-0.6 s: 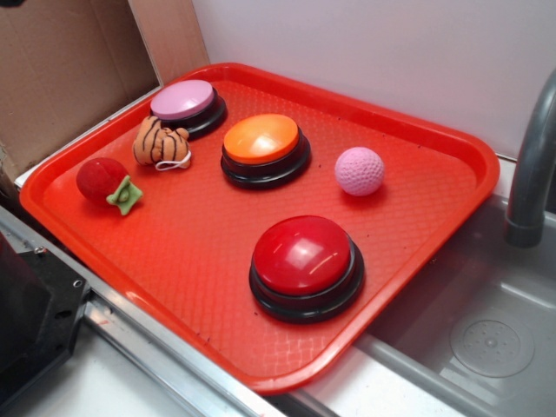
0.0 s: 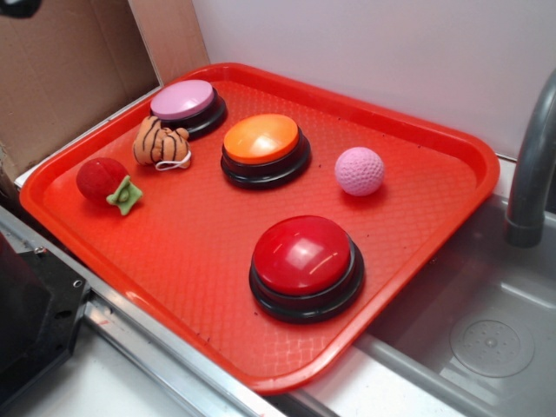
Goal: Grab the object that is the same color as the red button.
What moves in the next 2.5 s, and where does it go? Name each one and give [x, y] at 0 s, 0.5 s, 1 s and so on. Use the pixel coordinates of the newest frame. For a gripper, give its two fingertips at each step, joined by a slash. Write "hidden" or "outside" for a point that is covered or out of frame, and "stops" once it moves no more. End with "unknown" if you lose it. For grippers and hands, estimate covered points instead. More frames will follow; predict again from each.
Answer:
robot's right gripper: outside/[30, 5] [10, 49]/[75, 43] [48, 116]/[115, 103] [73, 170]/[136, 155] [79, 186]/[139, 172] [89, 175]/[132, 166]

